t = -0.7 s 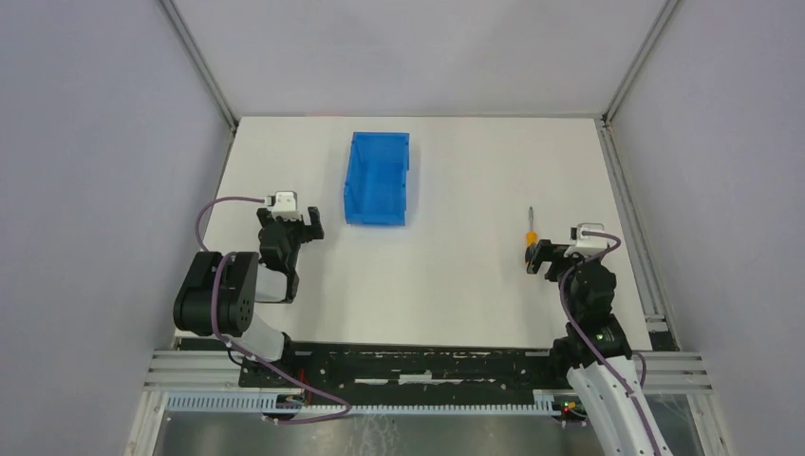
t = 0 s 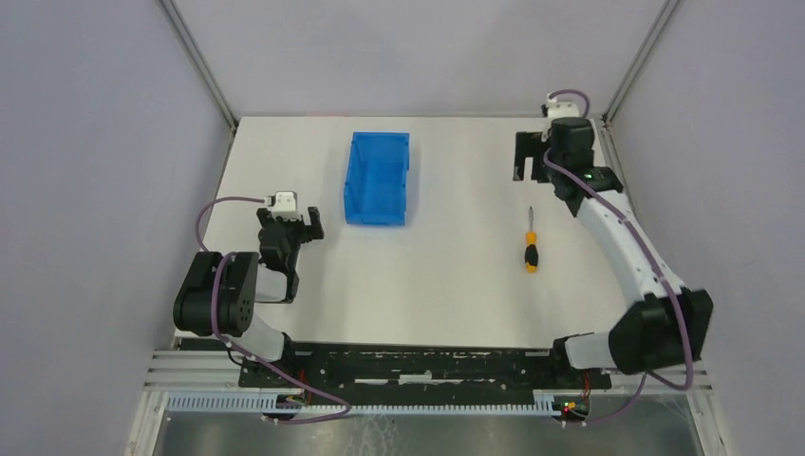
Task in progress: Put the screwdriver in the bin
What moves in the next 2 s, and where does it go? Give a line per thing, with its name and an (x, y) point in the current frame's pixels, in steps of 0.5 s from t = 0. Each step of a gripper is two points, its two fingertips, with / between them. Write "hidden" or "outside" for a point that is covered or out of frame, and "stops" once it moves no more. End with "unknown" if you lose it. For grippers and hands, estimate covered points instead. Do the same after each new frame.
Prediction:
orange and black screwdriver: (531, 243) (531, 224) (506, 163) (385, 152) (377, 185)
right gripper: (517, 179)/(542, 180) (522, 231)/(544, 230) (503, 173)/(514, 173) (385, 168)/(396, 165) (374, 199)/(391, 195)

